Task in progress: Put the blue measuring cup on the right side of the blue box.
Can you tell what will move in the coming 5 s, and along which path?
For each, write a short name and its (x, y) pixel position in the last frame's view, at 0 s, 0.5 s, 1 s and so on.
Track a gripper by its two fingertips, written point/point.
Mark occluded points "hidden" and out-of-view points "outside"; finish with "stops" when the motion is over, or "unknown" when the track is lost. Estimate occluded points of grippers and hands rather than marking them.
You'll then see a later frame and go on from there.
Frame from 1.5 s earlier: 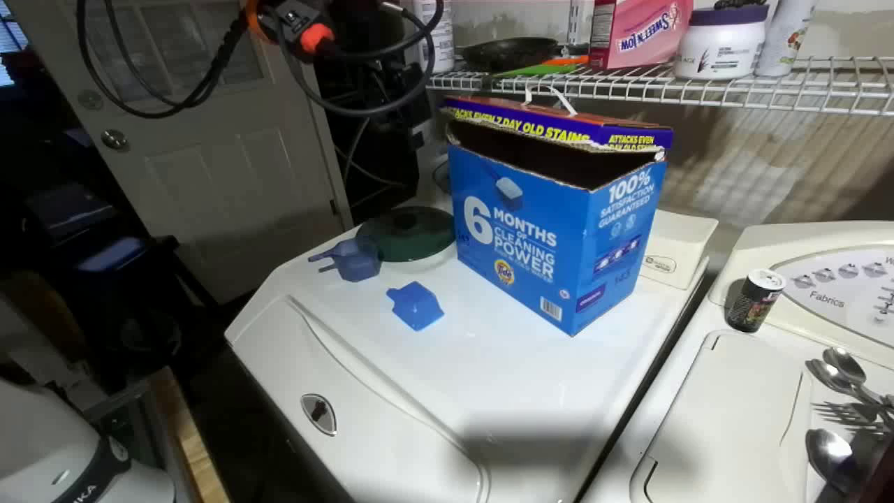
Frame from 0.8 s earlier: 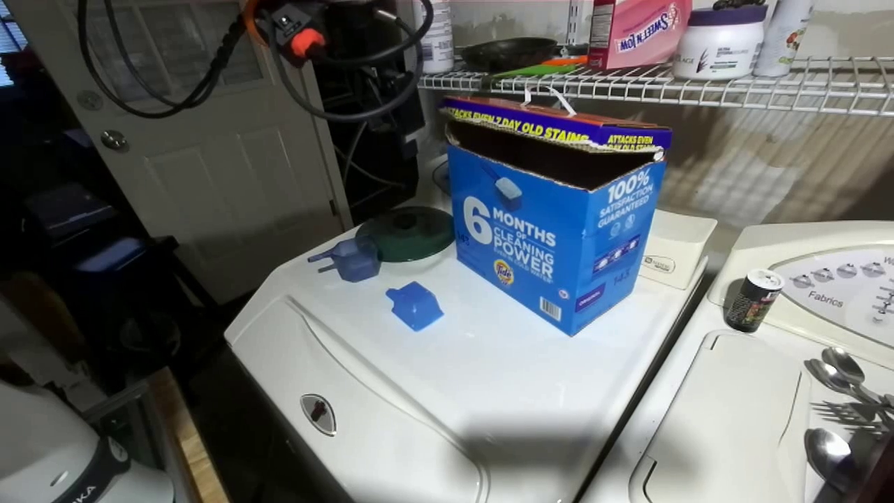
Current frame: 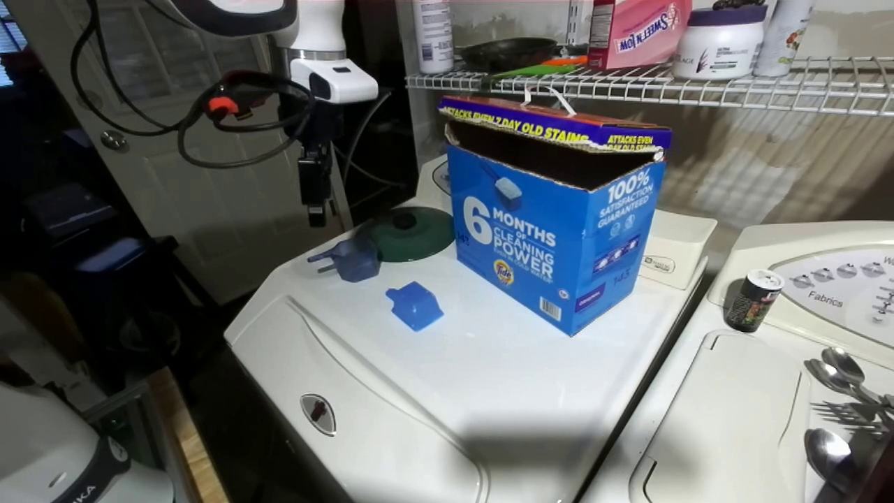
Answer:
gripper: (287, 225)/(293, 200) (288, 224)/(294, 198) (288, 224)/(294, 198) (288, 224)/(294, 199) (291, 239)/(312, 213) (300, 276)/(336, 246) (302, 286)/(340, 256) (323, 291)/(358, 259) (341, 306)/(375, 275) (362, 301)/(395, 270) (372, 306)/(399, 281)

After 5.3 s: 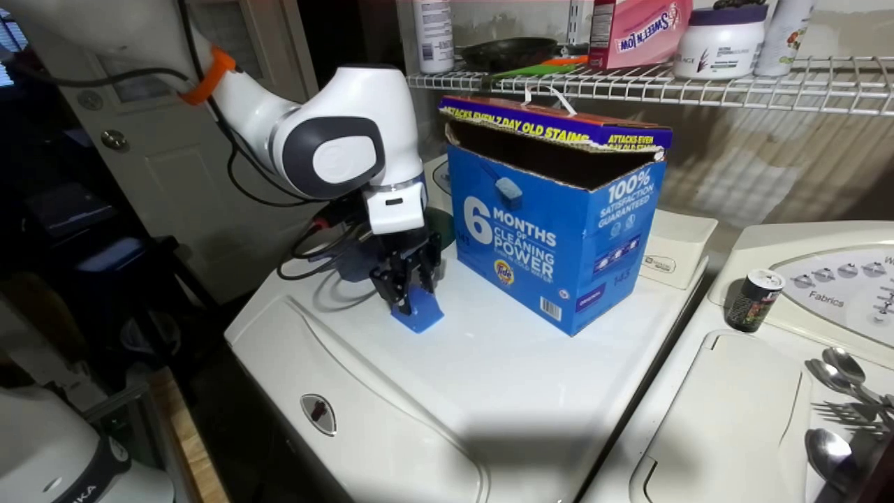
blue measuring cup: (416, 307) (418, 312) (425, 320) (434, 332) (443, 345) (454, 360) (472, 386) (511, 377) hidden hidden hidden
gripper: (379, 308)/(399, 289) (385, 314)/(404, 297) (391, 321)/(410, 304) (398, 335)/(420, 318) (407, 356)/(433, 338) (406, 356)/(433, 338) (421, 383)/(452, 365) (456, 380)/(492, 364) (477, 358)/(516, 341) (487, 352)/(527, 333) (506, 316)/(548, 297)

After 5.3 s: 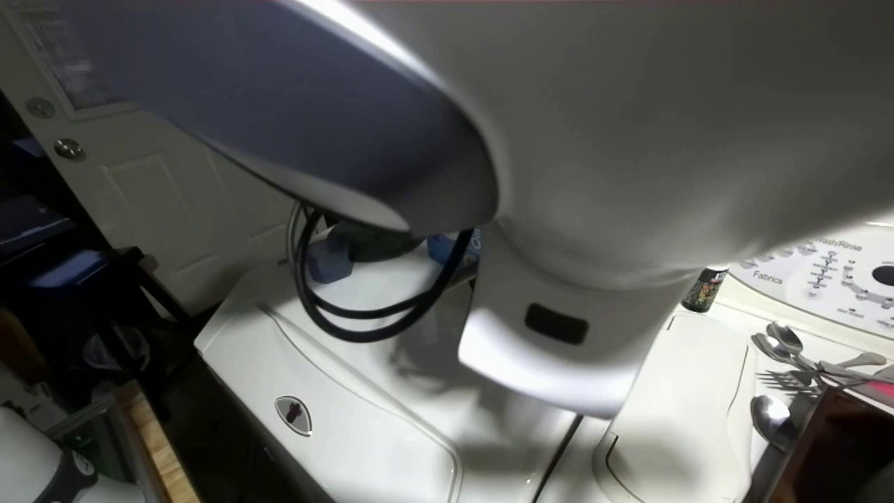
blue measuring cup: hidden hidden hidden hidden hidden (581, 235) (579, 219) (576, 210) (572, 205) stops
gripper: (521, 287)/(564, 267) (536, 255)/(577, 235) (549, 241)/(589, 223) (551, 233)/(590, 220) (554, 246)/(593, 235) (562, 247)/(601, 237) (562, 222)/(601, 212) (554, 213)/(591, 203) (547, 210)/(582, 201) stops

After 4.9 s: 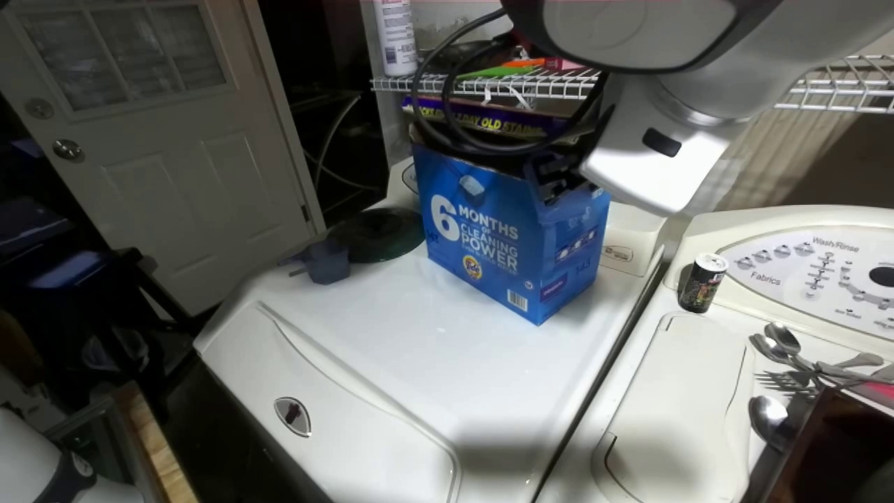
blue measuring cup: (568, 200) (568, 200) (566, 207) (563, 208) (560, 208) (558, 210) (555, 212) stops
gripper: (546, 203)/(580, 195) (544, 205)/(578, 196) (540, 210)/(573, 202) (537, 213)/(569, 206) (535, 214)/(567, 206) (534, 217)/(565, 209) (532, 220)/(564, 212) (528, 221)/(561, 213) (508, 222)/(559, 210) stops

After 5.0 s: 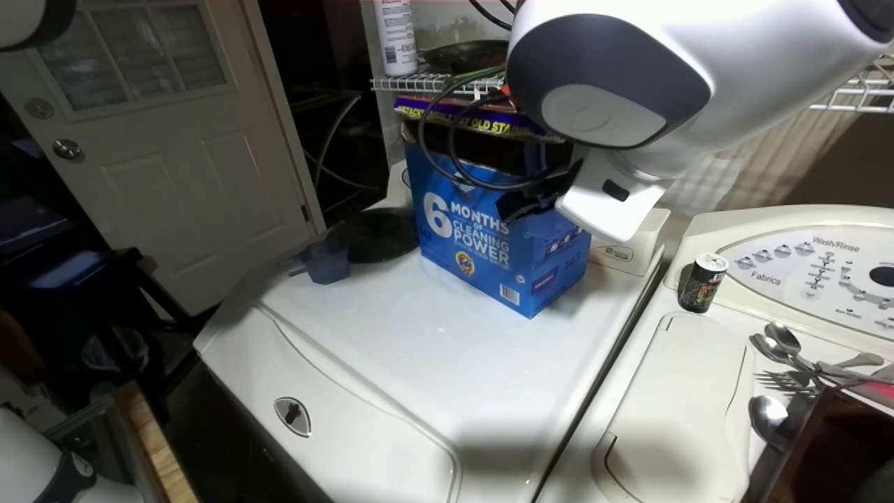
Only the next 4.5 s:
gripper: (507, 222)/(563, 210) (511, 224)/(567, 211) (515, 226)/(572, 213) (525, 230)/(586, 216) (527, 232)/(599, 214) (525, 233)/(614, 213) (494, 229)/(598, 214) (460, 221)/(579, 206) (439, 220)/(571, 205) (440, 222)/(570, 208)

